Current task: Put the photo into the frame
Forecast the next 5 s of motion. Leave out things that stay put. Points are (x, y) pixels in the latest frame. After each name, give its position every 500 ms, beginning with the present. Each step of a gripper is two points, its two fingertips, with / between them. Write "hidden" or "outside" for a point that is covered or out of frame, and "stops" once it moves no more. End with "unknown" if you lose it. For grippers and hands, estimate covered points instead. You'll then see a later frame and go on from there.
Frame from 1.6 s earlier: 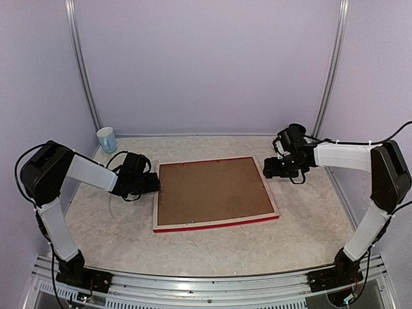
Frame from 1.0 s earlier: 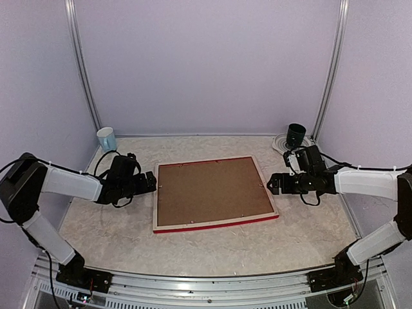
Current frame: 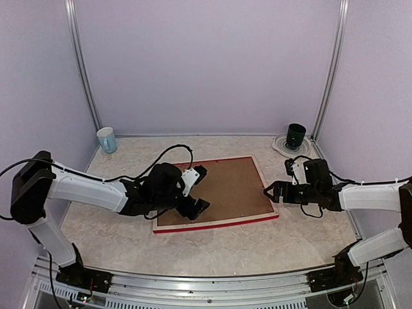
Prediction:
robot's left gripper: (191, 189)/(209, 205) (209, 208)/(218, 227) (214, 218)/(219, 233) (216, 221)/(217, 226) (215, 223)/(216, 226) (215, 220)/(216, 224) (214, 223)/(215, 227) (212, 223)/(214, 228) (211, 209)/(219, 230) (211, 209)/(221, 229) (207, 210)/(215, 224)
robot's right gripper: (265, 191)/(282, 193) (266, 193)/(283, 196) (266, 194)/(282, 197) (266, 195)/(282, 198) (267, 199)/(283, 203) (261, 202)/(272, 209) (265, 203)/(269, 212) (266, 204)/(267, 208) (267, 205)/(267, 208) (271, 195)/(272, 198) (273, 194)/(274, 197)

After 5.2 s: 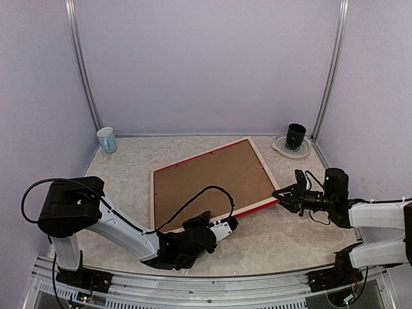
red picture frame with cat photo: (209, 183) (209, 184) (208, 187) (206, 180) (204, 170) (202, 158) (197, 148) (193, 145) (193, 144) (197, 152) (197, 161)
robot's left gripper: (209, 213)/(215, 223) (212, 216)/(215, 222) (212, 215)/(215, 221) (213, 203)/(217, 209) (214, 188)/(218, 194) (211, 157)/(217, 163) (205, 134)/(212, 138) (191, 118)/(198, 120) (174, 112)/(180, 111) (172, 125)/(177, 123) (166, 135)/(170, 132)
robot's right gripper: (273, 194)/(274, 198) (274, 193)/(274, 197) (275, 187)/(276, 197) (276, 181)/(280, 193) (295, 144)/(300, 153) (291, 157)/(300, 166) (288, 166)/(297, 176) (286, 170)/(296, 180) (284, 173)/(294, 183) (280, 178)/(290, 189) (272, 186)/(283, 196)

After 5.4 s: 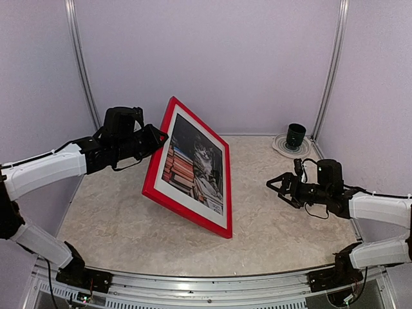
red picture frame with cat photo: (194, 165) (198, 167) (201, 170) (204, 174) (207, 176) (208, 177) (207, 178) (210, 181) (211, 185) stops
robot's left gripper: (163, 140)/(167, 137) (165, 144)/(169, 140) (165, 150)/(170, 146) (166, 159)/(172, 156) (169, 163)/(174, 160) (168, 166)/(176, 161) (168, 170)/(177, 164) (169, 178)/(179, 172) (171, 189)/(183, 183) (171, 187)/(185, 181) (167, 180)/(182, 173)
robot's right gripper: (267, 184)/(278, 195) (259, 185)/(271, 196) (249, 183)/(261, 194) (243, 183)/(255, 194) (239, 181)/(251, 192) (238, 180)/(249, 189) (238, 180)/(250, 189) (239, 179)/(252, 187) (241, 179)/(254, 186) stops

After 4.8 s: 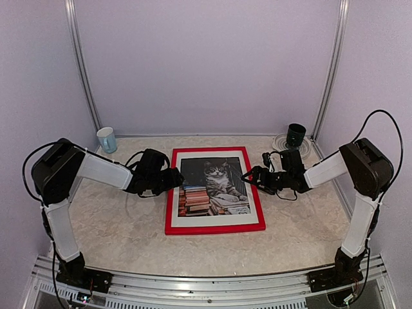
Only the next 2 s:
robot's left gripper: (168, 185)/(183, 179) (163, 175)/(180, 168) (147, 167)/(168, 160) (119, 171)/(141, 164) (98, 173)/(119, 164)
robot's right gripper: (242, 179)/(255, 187) (243, 181)/(256, 188) (264, 169)/(283, 174) (293, 168)/(314, 165) (310, 159)/(331, 156)

